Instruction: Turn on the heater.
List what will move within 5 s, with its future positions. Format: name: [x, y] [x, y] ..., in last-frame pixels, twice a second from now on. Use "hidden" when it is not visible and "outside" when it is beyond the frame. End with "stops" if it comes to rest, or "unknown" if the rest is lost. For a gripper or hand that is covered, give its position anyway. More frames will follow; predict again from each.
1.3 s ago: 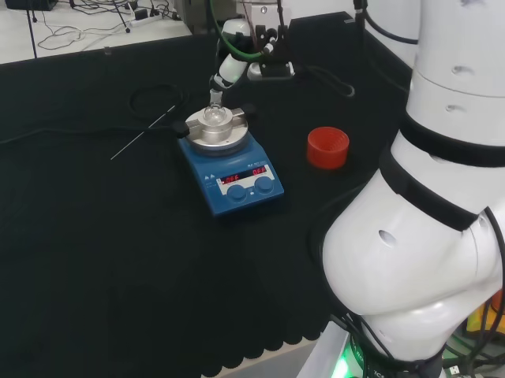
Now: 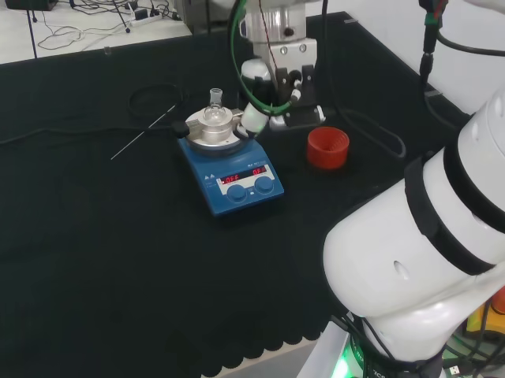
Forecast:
robot's hand: [251, 125] [261, 149] [263, 169] [261, 181] [262, 189] [262, 190] [264, 196] [262, 197] stops

